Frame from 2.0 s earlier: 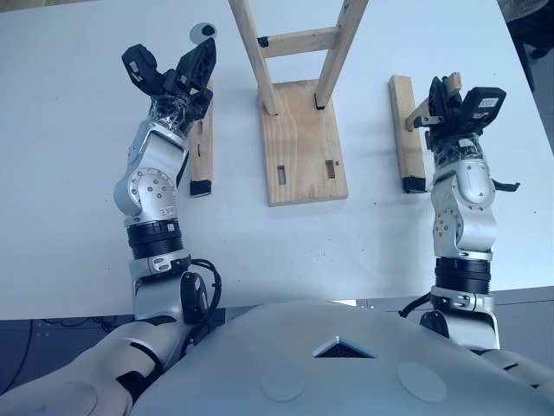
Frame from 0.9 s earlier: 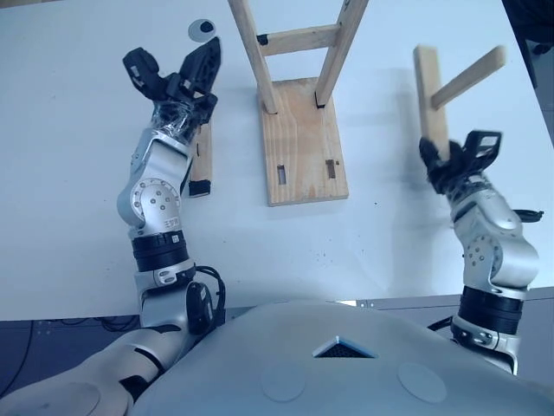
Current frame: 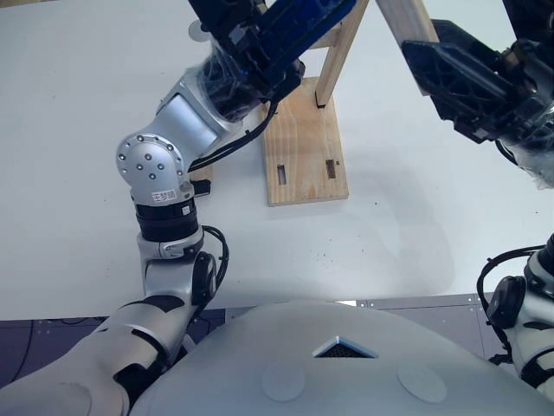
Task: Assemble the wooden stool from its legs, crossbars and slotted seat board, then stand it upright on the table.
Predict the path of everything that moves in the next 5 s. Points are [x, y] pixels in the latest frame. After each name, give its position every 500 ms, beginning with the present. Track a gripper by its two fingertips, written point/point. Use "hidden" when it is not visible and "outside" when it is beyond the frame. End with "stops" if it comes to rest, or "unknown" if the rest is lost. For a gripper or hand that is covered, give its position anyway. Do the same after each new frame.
wooden leg with crossbar: [388, 2] [357, 2] [317, 36] [286, 69] [269, 97] [261, 108] [260, 106] [274, 123] [272, 131] [267, 130] [262, 127]
left gripper: [368, 0]/[320, 0] [364, 0]/[320, 0] [321, 37]/[296, 26] [291, 76]/[278, 56] [280, 116]/[268, 91] [273, 133]/[262, 107] [271, 131]/[261, 104] [285, 148]/[275, 118] [283, 157]/[275, 127] [256, 144]/[239, 118] [225, 127]/[196, 105]
right gripper: [402, 42]/[428, 20] [385, 67]/[410, 40] [379, 106]/[398, 82] [378, 130]/[395, 110] [386, 132]/[405, 116] [386, 136]/[404, 121] [386, 140]/[405, 125] [386, 141]/[405, 126] [381, 145]/[401, 129] [382, 147]/[403, 133] [384, 148]/[406, 136]

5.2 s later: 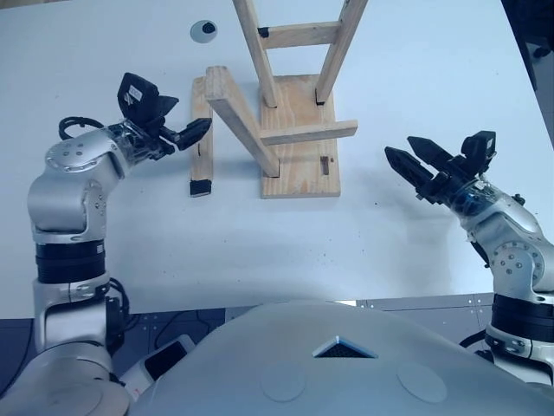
wooden leg with slot: [202, 136] [179, 99] [156, 62] [202, 30] [284, 7] [315, 8] [335, 8] [386, 29] [390, 60] [394, 91] [391, 108]
left gripper: [212, 120]/[179, 100] [190, 107]/[163, 96] [167, 95]/[146, 93] [222, 52]/[200, 52] [314, 0]/[288, 0] [334, 0]/[309, 0] [293, 1]/[267, 5] [218, 10]/[211, 26] [226, 27]/[216, 31] [235, 43]/[220, 36] [233, 45]/[214, 33]
right gripper: [385, 148]/[408, 137] [387, 138]/[411, 128] [390, 128]/[413, 120] [401, 71]/[426, 66] [405, 0]/[431, 0] [363, 0]/[389, 0] [366, 0]/[391, 0] [392, 10]/[412, 8] [381, 58]/[395, 46] [371, 106]/[379, 84] [360, 133]/[364, 106]

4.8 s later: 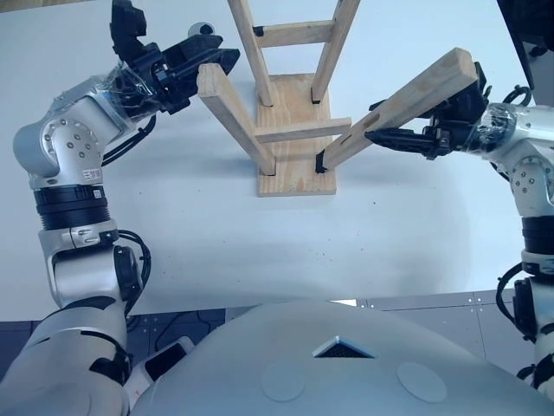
wooden seat board with two legs: [295, 105] [293, 100] [291, 95] [291, 90] [296, 85] [301, 81] [309, 83] [313, 85] [314, 84] [269, 96] [267, 104]
wooden leg with crossbar: [255, 123] [253, 120] [250, 116] [248, 111] [251, 99] [255, 89] [260, 88] [260, 88] [258, 86] [306, 124] [317, 130]
wooden leg with slot: [396, 110] [384, 104] [372, 98] [362, 93] [362, 90] [355, 86] [357, 93] [363, 97] [363, 95] [377, 54] [384, 61]
left gripper: [240, 53]/[222, 39] [222, 34]/[202, 25] [205, 15]/[181, 11] [204, 15]/[181, 12] [272, 92]/[265, 70] [298, 116]/[300, 93] [316, 124]/[319, 104] [315, 102]/[311, 83] [291, 52]/[277, 37] [305, 131]/[299, 107] [229, 174]/[222, 154]
right gripper: [364, 134]/[369, 107] [355, 132]/[357, 104] [345, 130]/[346, 100] [337, 127]/[337, 97] [335, 124]/[339, 94] [330, 119]/[337, 90] [322, 146]/[332, 121] [313, 172]/[327, 146] [304, 184]/[320, 152] [332, 131]/[361, 109] [351, 164]/[377, 137]

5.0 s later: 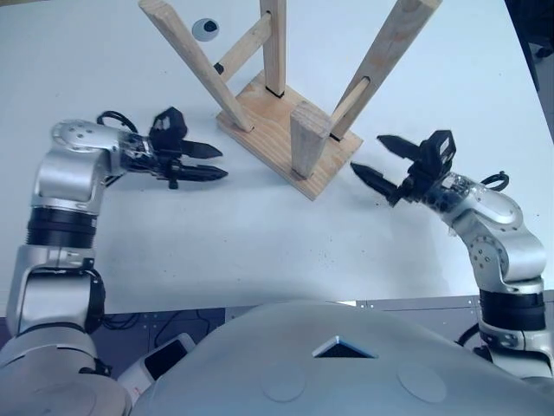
wooden seat board with two legs: [267, 104] [269, 102] [290, 128] [291, 126] [292, 123] [288, 130] [276, 141] [283, 134] [287, 124] stops
wooden leg with crossbar: [317, 130] [318, 129] [390, 149] [395, 143] [400, 131] [408, 114] [372, 74] [367, 53] [372, 45] stops
wooden leg with slot: [384, 61] [388, 59] [414, 61] [411, 55] [412, 52] [397, 55] [349, 91] [342, 111] [345, 115] stops
left gripper: [229, 174]/[222, 154] [235, 121]/[224, 94] [256, 179]/[253, 153] [248, 158]/[242, 134] [264, 152]/[260, 129] [262, 158]/[259, 141] [242, 153]/[239, 141] [244, 128]/[239, 128] [240, 98]/[238, 108] [239, 81]/[237, 93] [247, 74]/[241, 85]
right gripper: [351, 164]/[377, 137] [300, 184]/[323, 152] [330, 180]/[349, 150] [336, 184]/[351, 153] [340, 174]/[350, 155] [346, 172]/[352, 156] [340, 135]/[349, 136] [341, 110]/[354, 129] [367, 91]/[367, 121] [385, 80]/[376, 110] [388, 74]/[379, 100]

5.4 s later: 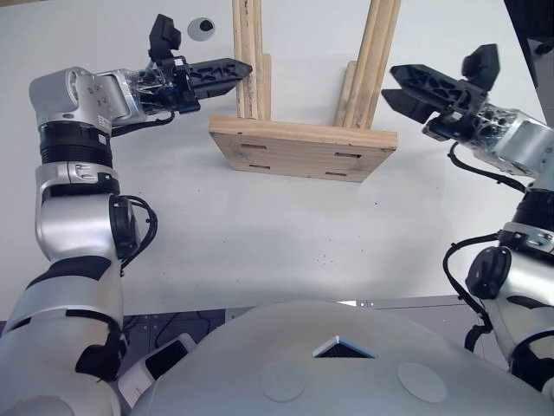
wooden seat board with two legs: [287, 120] [287, 120] [286, 121] [283, 125] [278, 130] [279, 130] [279, 130] [279, 117] [279, 85] [279, 52] [246, 22]
wooden leg with crossbar: [374, 43] [374, 43] [373, 44] [364, 45] [359, 47] [362, 48] [362, 48] [361, 40] [360, 22] [359, 4] [321, 6]
wooden leg with slot: [346, 114] [346, 114] [345, 114] [340, 114] [335, 116] [336, 117] [336, 117] [337, 110] [339, 92] [342, 74] [337, 51]
left gripper: [253, 68]/[243, 78] [256, 73]/[247, 83] [258, 78]/[249, 88] [254, 88]/[246, 98] [248, 98]/[240, 106] [227, 118]/[216, 116] [212, 164]/[200, 135] [233, 170]/[225, 129] [219, 119]/[212, 98] [205, 68]/[199, 66] [176, 0]/[174, 8]
right gripper: [390, 69]/[381, 91] [368, 78]/[369, 96] [350, 85]/[359, 101] [346, 87]/[356, 104] [349, 84]/[357, 103] [378, 119]/[382, 121] [385, 178]/[393, 151] [358, 168]/[372, 136] [370, 125]/[381, 105] [382, 81]/[390, 74] [384, 0]/[384, 0]

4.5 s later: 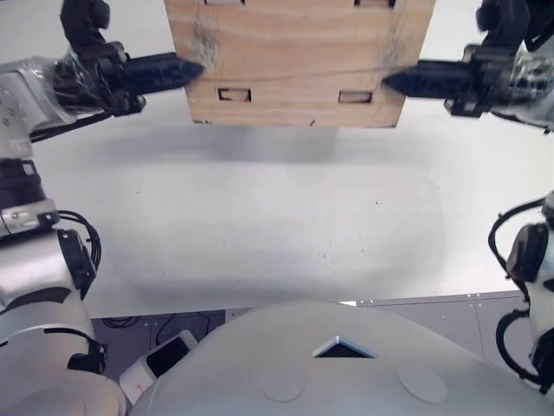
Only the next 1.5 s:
wooden seat board with two legs: [279, 52] [246, 22] [229, 26] [229, 26]
wooden leg with crossbar: [359, 4] [321, 6] [303, 9] [303, 9]
wooden leg with slot: [342, 74] [337, 51] [327, 59] [327, 59]
left gripper: [205, 68]/[199, 66] [176, 0]/[174, 8] [135, 14]/[141, 17] [136, 34]/[145, 42]
right gripper: [382, 81]/[390, 74] [384, 0]/[384, 0] [400, 7]/[408, 16] [415, 18]/[435, 41]

